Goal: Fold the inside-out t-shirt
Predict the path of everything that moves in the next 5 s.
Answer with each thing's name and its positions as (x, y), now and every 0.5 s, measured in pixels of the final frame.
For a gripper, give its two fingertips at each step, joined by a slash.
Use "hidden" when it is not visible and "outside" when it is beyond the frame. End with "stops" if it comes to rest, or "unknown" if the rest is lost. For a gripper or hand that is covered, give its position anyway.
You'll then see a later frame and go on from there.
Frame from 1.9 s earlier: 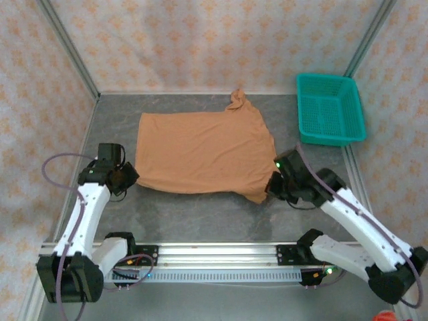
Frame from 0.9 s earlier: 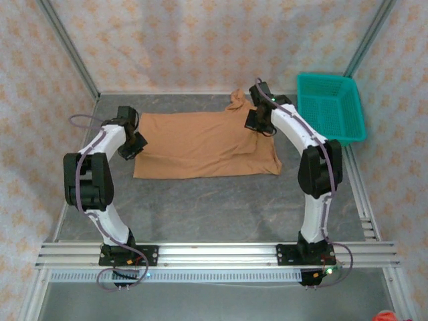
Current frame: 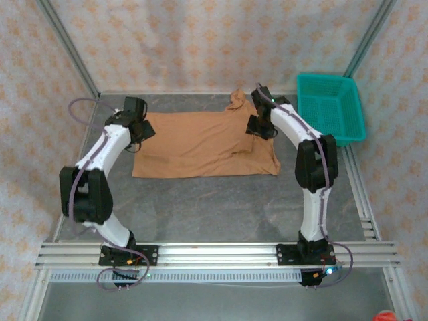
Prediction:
orange t-shirt: (207, 142) (207, 142) (207, 142) (207, 141) (205, 142) (203, 146) (203, 150) (202, 155) (207, 165) (211, 169) (211, 169)
robot's left gripper: (130, 141)/(146, 133) (156, 158)/(167, 151) (157, 155)/(167, 149) (155, 154)/(166, 148) (146, 166)/(155, 159) (133, 168)/(142, 159) (151, 152)/(164, 144) (152, 170)/(165, 162) (146, 163)/(161, 154) (140, 134)/(153, 126) (143, 132)/(154, 126)
robot's right gripper: (251, 134)/(259, 136) (246, 148)/(251, 151) (237, 129)/(237, 130) (226, 122)/(235, 128) (249, 158)/(259, 163) (262, 160)/(273, 165) (235, 147)/(244, 153) (247, 167)/(256, 173) (254, 161)/(265, 167) (246, 114)/(255, 119) (242, 111)/(248, 113)

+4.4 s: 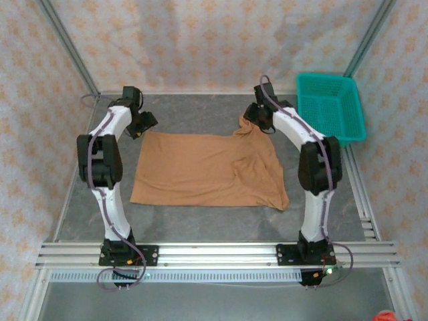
orange t-shirt: (211, 169) (211, 169) (211, 169) (211, 169) (212, 168) (214, 160) (213, 162) (213, 162) (213, 162) (213, 161) (211, 165)
robot's left gripper: (140, 134)/(153, 125) (142, 132)/(154, 125) (143, 133)/(151, 128) (145, 132)/(145, 132) (146, 123)/(147, 123) (142, 119)/(149, 115) (147, 122)/(155, 120) (144, 128)/(151, 126) (147, 133)/(149, 132) (145, 129)/(146, 129) (136, 131)/(137, 131)
robot's right gripper: (249, 116)/(258, 121) (241, 110)/(249, 113) (244, 113)/(253, 116) (250, 115)/(256, 116) (253, 102)/(253, 102) (255, 95)/(255, 95) (253, 106)/(253, 106) (253, 106)/(253, 106) (253, 106)/(253, 106) (252, 105)/(253, 105) (263, 119)/(263, 119)

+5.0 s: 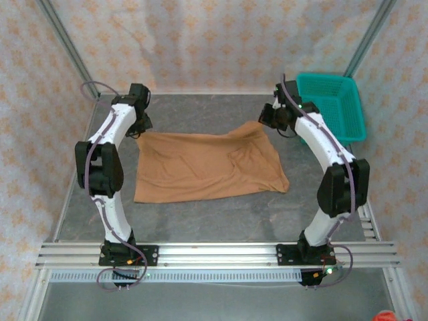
orange t-shirt: (211, 165) (211, 171) (211, 172) (211, 173) (211, 173) (211, 173) (211, 174) (212, 172) (213, 168) stops
robot's left gripper: (136, 131)/(137, 131) (134, 149)/(135, 149) (136, 176)/(142, 174) (142, 157)/(152, 153) (146, 167)/(155, 163) (146, 167)/(155, 163) (146, 166)/(155, 163) (140, 166)/(152, 160) (141, 161)/(151, 155) (138, 161)/(147, 155) (141, 154)/(152, 149)
robot's right gripper: (263, 119)/(263, 119) (271, 148)/(271, 148) (269, 181)/(273, 185) (254, 152)/(261, 155) (244, 161)/(247, 162) (242, 167)/(243, 167) (239, 174)/(254, 175) (257, 143)/(268, 148) (266, 142)/(266, 142) (269, 136)/(278, 141) (262, 142)/(267, 145)

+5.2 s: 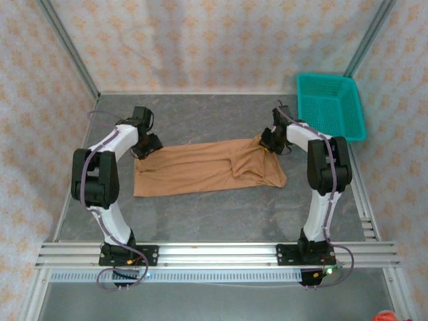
orange t-shirt: (211, 166) (203, 164) (202, 164) (202, 165) (202, 165) (203, 165) (203, 165) (202, 165) (211, 165) (216, 166) (209, 166)
robot's left gripper: (146, 155)/(157, 149) (141, 160)/(150, 154) (142, 162)/(153, 155) (142, 155)/(154, 149) (142, 155)/(154, 149) (143, 155)/(155, 149) (143, 156)/(155, 149) (143, 156)/(155, 149) (144, 155)/(156, 148) (168, 160)/(180, 155) (154, 162)/(165, 155)
robot's right gripper: (261, 146)/(264, 147) (267, 140)/(268, 140) (256, 146)/(264, 150) (236, 156)/(242, 158) (236, 165)/(246, 168) (256, 149)/(276, 156) (251, 154)/(271, 159) (254, 154)/(262, 156) (259, 155)/(259, 155) (276, 153)/(276, 153) (254, 143)/(255, 143)

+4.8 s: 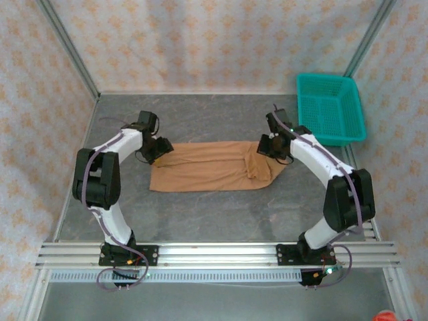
orange t-shirt: (215, 166) (199, 167) (190, 167) (188, 165) stops
robot's left gripper: (159, 159)/(170, 152) (151, 165)/(161, 156) (144, 164)/(154, 155) (139, 165)/(149, 156) (161, 155)/(175, 148) (185, 158)/(199, 157) (179, 166)/(179, 166) (145, 181)/(153, 179) (167, 163)/(175, 160) (162, 183)/(168, 180) (153, 162)/(160, 159)
robot's right gripper: (265, 151)/(265, 151) (233, 139)/(233, 139) (190, 144)/(190, 144) (150, 153)/(164, 154) (224, 146)/(224, 146) (225, 152)/(225, 152) (214, 151)/(214, 151) (207, 152)/(207, 152) (210, 152)/(211, 152) (214, 157)/(214, 157) (215, 157)/(215, 157)

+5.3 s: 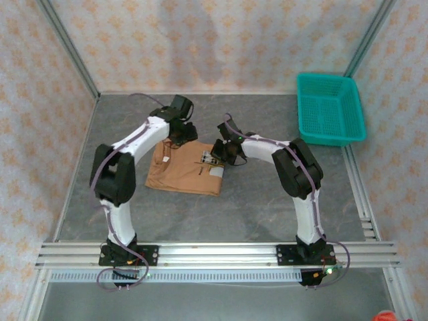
orange t-shirt: (185, 166) (185, 166) (185, 167) (186, 167) (192, 164) (205, 163) (205, 163) (205, 163) (206, 162) (204, 155) (202, 140)
robot's left gripper: (187, 140)/(192, 138) (170, 141)/(174, 139) (156, 137)/(161, 135) (172, 166)/(177, 164) (174, 164)/(179, 162) (186, 140)/(194, 139) (164, 142)/(175, 135) (174, 145)/(182, 140) (184, 140)/(188, 138) (186, 131)/(186, 131) (188, 96)/(188, 96)
robot's right gripper: (215, 157)/(215, 157) (215, 158)/(215, 158) (215, 158)/(215, 159) (214, 147)/(215, 148) (225, 166)/(226, 166) (223, 169)/(229, 171) (227, 139)/(238, 143) (224, 140)/(235, 144) (224, 138)/(231, 141) (225, 137)/(225, 137) (226, 101)/(226, 101)

